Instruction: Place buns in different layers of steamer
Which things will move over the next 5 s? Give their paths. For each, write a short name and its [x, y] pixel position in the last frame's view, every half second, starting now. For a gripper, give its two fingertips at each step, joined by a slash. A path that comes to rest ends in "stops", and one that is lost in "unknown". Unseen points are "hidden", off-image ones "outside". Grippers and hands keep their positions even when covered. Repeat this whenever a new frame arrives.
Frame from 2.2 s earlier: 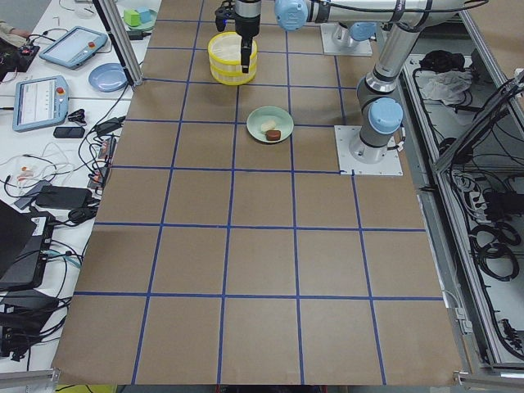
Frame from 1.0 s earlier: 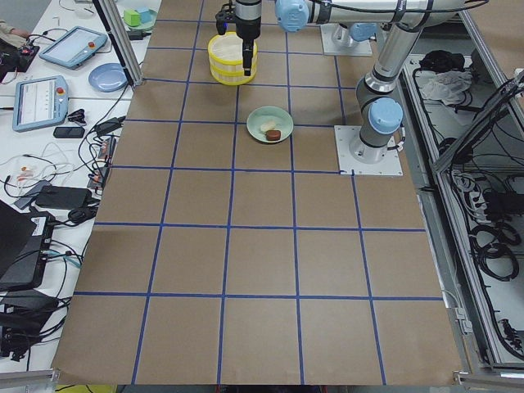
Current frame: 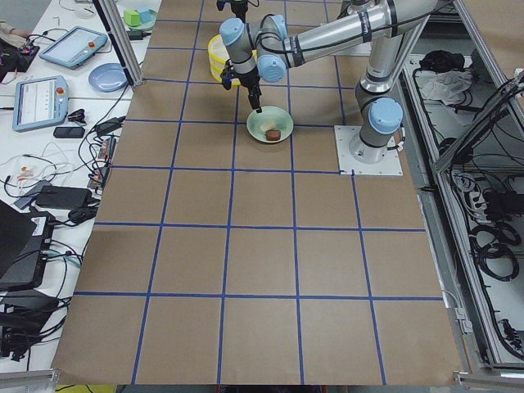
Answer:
white bun: [268, 126] [268, 126] [268, 125] [269, 125] [258, 115] [247, 105] [237, 88] [232, 71] hidden hidden hidden
yellow steamer layer: [232, 52] [231, 47] [231, 38] [233, 28] [238, 21] [243, 15] [246, 10] stops
robot's left gripper: [260, 113]/[260, 97] [264, 122]/[262, 107] [266, 129]/[264, 114] [266, 128]/[265, 120] [260, 122]/[260, 122] [247, 110]/[247, 110] [233, 87]/[233, 87] [228, 65]/[228, 65] [227, 53]/[227, 53] [230, 52]/[229, 49] [230, 56]/[224, 39]
robot's right gripper: [243, 39]/[244, 35] [240, 34]/[240, 33] [237, 20]/[237, 19] [241, 11]/[241, 10] [242, 10]/[242, 9] [247, 3]/[248, 2] outside outside outside stops

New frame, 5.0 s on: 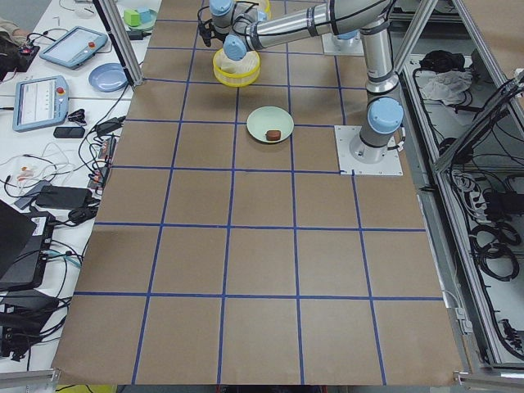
brown bun: [273, 135] [273, 135] [273, 135] [273, 135] [273, 135] [273, 135] [273, 134] [273, 133] [265, 118] [248, 90] [231, 62]
yellow steamer layer: [246, 7] [242, 30] [239, 47] [238, 49] stops
robot's left gripper: [230, 56]/[224, 39] [228, 75]/[225, 59] [235, 91]/[236, 77] [247, 114]/[248, 99] [260, 127]/[260, 111] [271, 134]/[271, 119] [272, 137]/[273, 122] [273, 136]/[273, 127] [267, 127]/[267, 126] [244, 101]/[244, 99] [230, 64]/[229, 63]
robot's right gripper: outside [245, 15]/[245, 14] [243, 29]/[243, 28] [240, 33]/[241, 32] [244, 37]/[245, 35] [245, 37]/[246, 35] [244, 38]/[247, 28] [242, 35]/[246, 21] [245, 3]/outside outside outside

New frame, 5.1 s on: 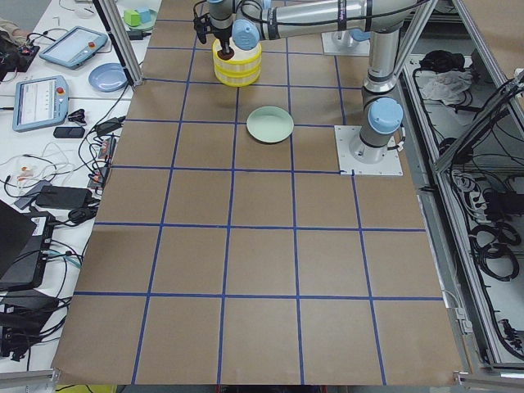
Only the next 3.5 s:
brown bun: [226, 54] [225, 46] [224, 40] hidden [222, 49] stops
robot's left gripper: [227, 56]/[227, 55] [222, 40]/[221, 39] [231, 43]/[230, 42] [235, 55]/[230, 43] [232, 68]/[229, 51] [232, 71]/[234, 56] [247, 58]/[249, 44] [255, 55]/[256, 39]

